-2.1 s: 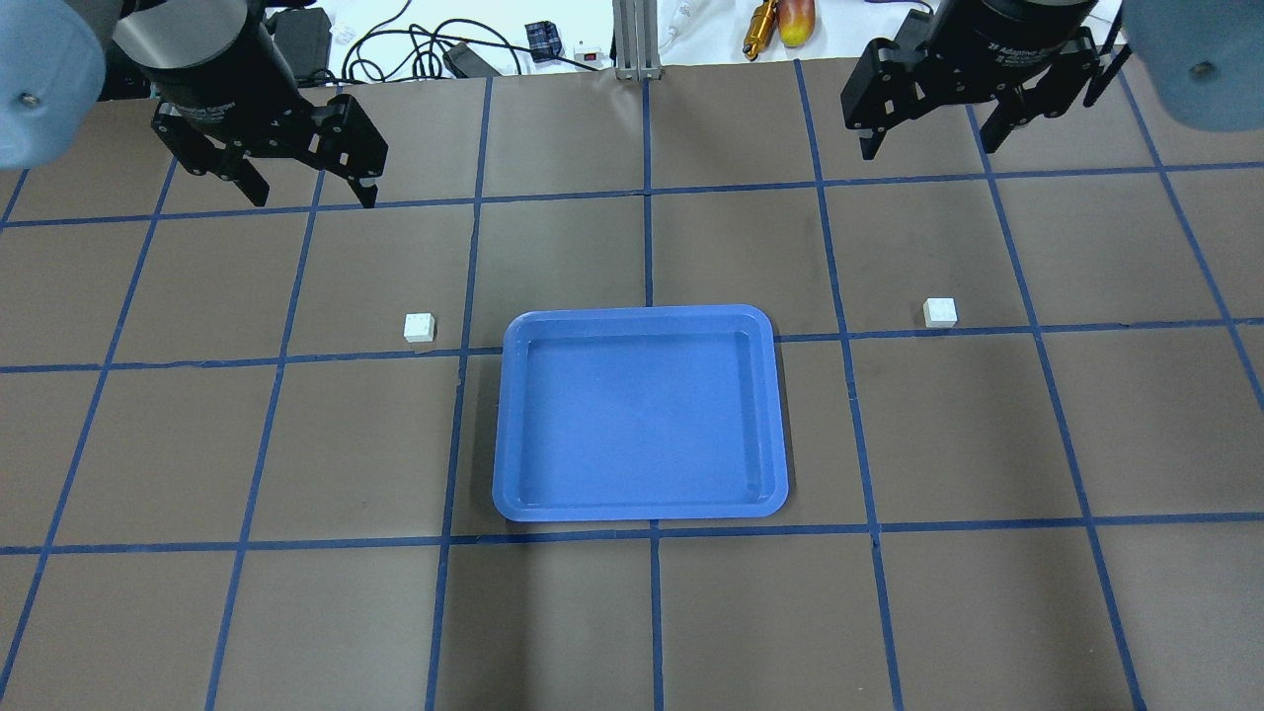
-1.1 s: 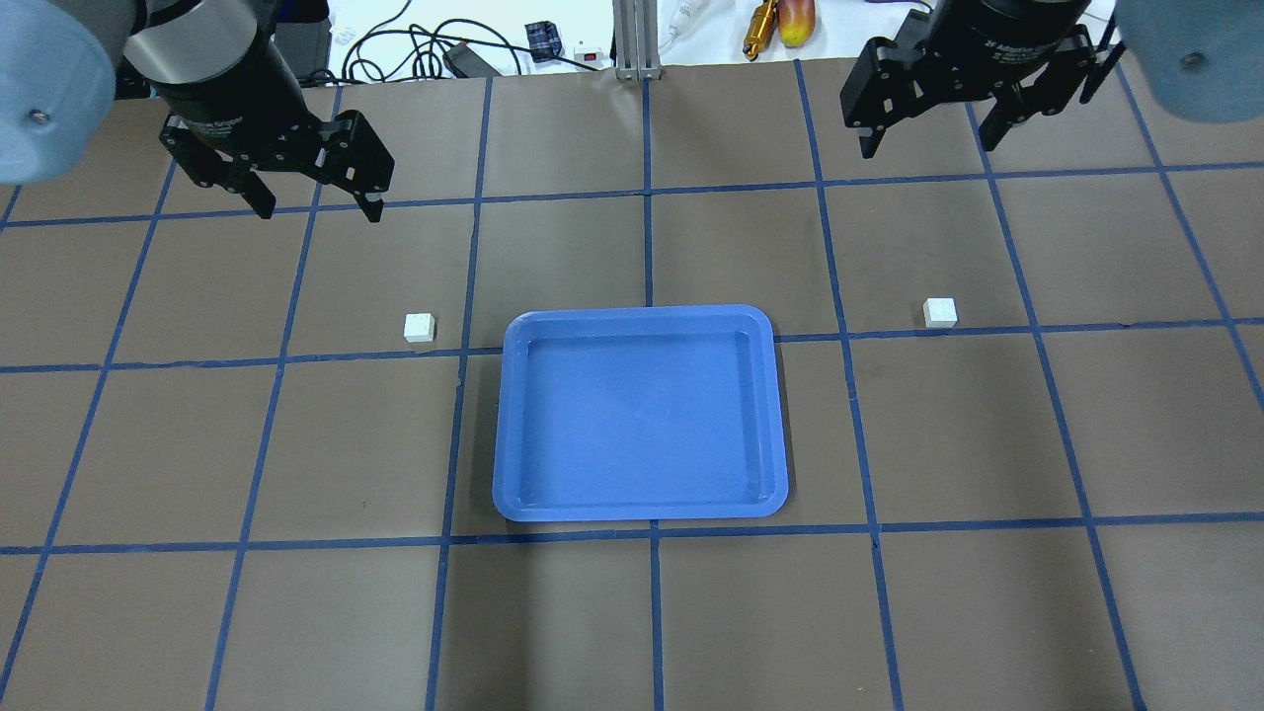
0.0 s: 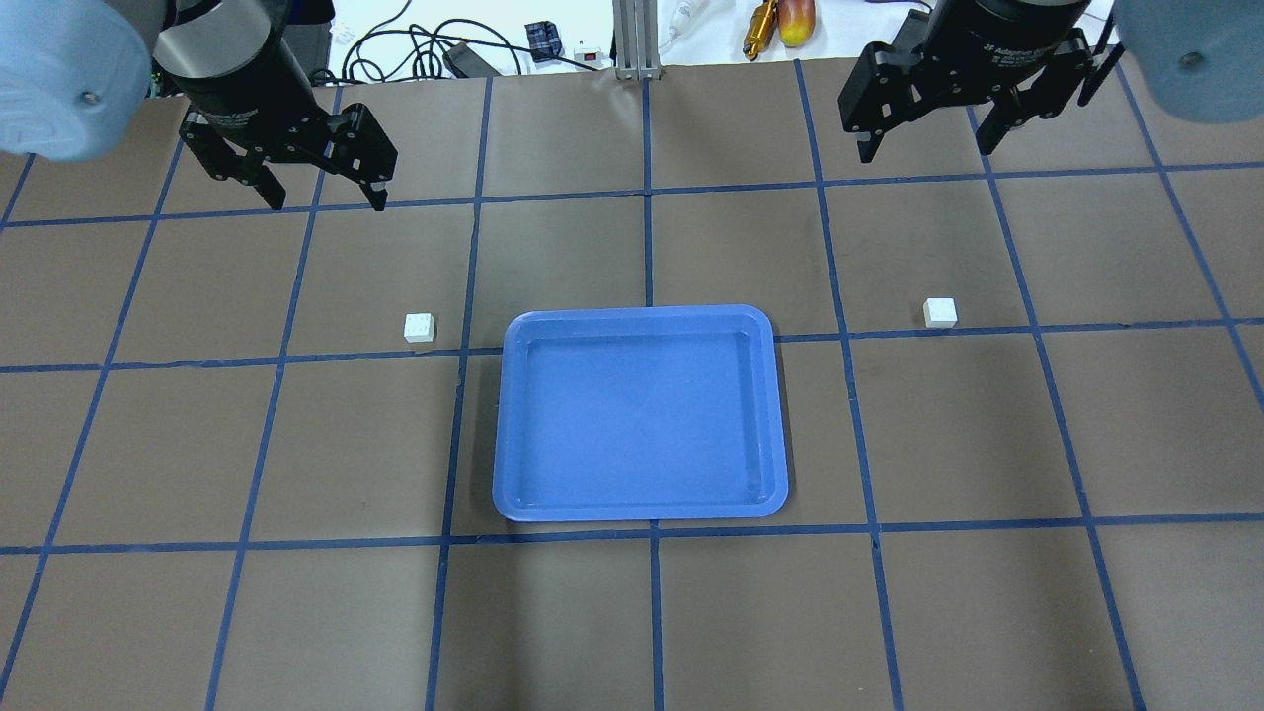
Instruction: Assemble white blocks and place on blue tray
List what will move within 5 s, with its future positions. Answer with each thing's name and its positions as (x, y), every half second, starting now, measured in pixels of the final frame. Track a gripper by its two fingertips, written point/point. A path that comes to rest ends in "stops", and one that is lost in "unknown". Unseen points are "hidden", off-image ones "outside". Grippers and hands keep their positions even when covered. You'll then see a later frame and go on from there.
small white block: (419, 328) (419, 328) (419, 328) (419, 328) (419, 328) (419, 327) (422, 323) (440, 311) (548, 336) (587, 361) (619, 386)
robot's left gripper: (290, 205)/(379, 205) (343, 213)/(420, 214) (363, 252)/(432, 253) (370, 300)/(435, 300) (375, 322)/(437, 321) (392, 328)/(445, 328) (416, 328)/(440, 328) (431, 316)/(457, 315) (535, 339)/(563, 335) (598, 370)/(625, 365) (618, 393)/(644, 388)
robot's right gripper: (867, 154)/(976, 148) (867, 158)/(975, 151) (894, 178)/(984, 143) (983, 197)/(1030, 128) (1056, 229)/(1074, 156) (1030, 279)/(1037, 209) (1000, 307)/(995, 239) (965, 317)/(960, 255) (956, 333)/(947, 273) (949, 334)/(940, 285) (943, 326)/(938, 297)

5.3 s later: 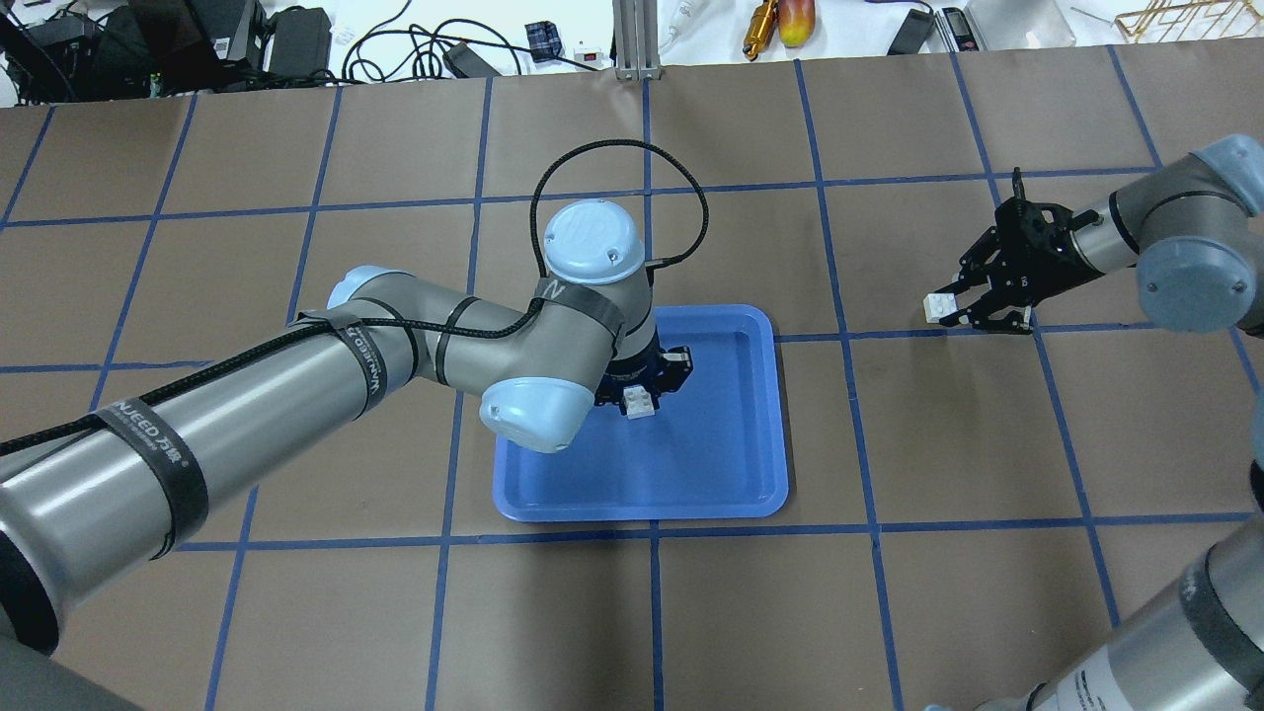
small white block: (940, 308) (929, 289) (882, 296) (813, 325) (755, 361) (720, 391) (693, 397) (681, 401) (674, 408) stops
robot's left gripper: (626, 408)/(653, 403) (624, 424)/(653, 418) (604, 409)/(665, 400) (567, 382)/(627, 368) (591, 398)/(596, 396) (608, 409)/(608, 409) (619, 411)/(620, 410) stops
robot's right gripper: (943, 320)/(939, 297) (933, 298)/(928, 274) (884, 310)/(879, 285) (821, 337)/(815, 311) (754, 380)/(751, 354) (721, 407)/(720, 380) (694, 410)/(692, 384) (683, 414)/(681, 389) (677, 421)/(675, 395) stops

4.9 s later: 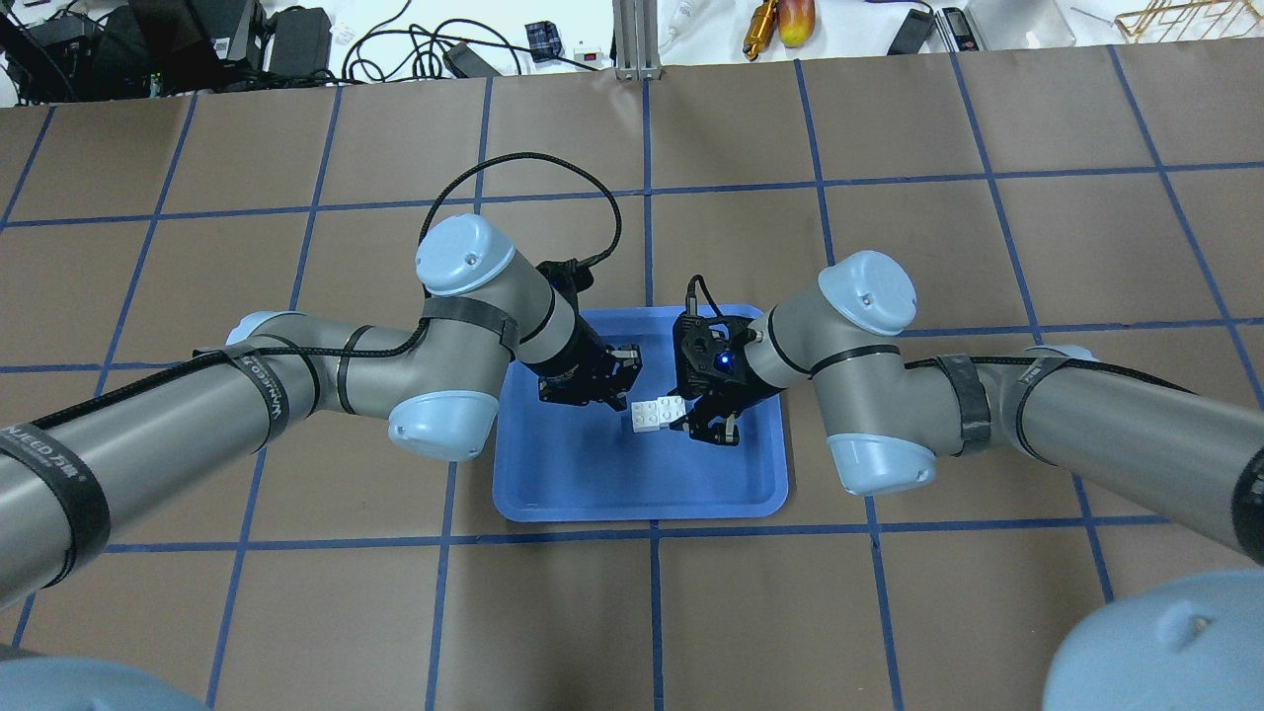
robot's left gripper: (623, 404)/(623, 404) (623, 404)/(623, 404) (624, 404)/(624, 404) (628, 409)/(628, 409) (629, 410)/(629, 410) (615, 366)/(616, 366) (533, 285)/(534, 285) (375, 225)/(389, 226) (235, 195)/(321, 192) (218, 198)/(318, 194) (212, 206)/(313, 201)
robot's right gripper: (674, 424)/(672, 398) (680, 441)/(675, 383) (685, 423)/(681, 355) (702, 356)/(702, 284) (763, 282)/(768, 206) (813, 213)/(830, 136) (884, 235)/(905, 159) (900, 255)/(943, 189) (888, 249)/(963, 203) (920, 213)/(1018, 179) (911, 190)/(1017, 174)

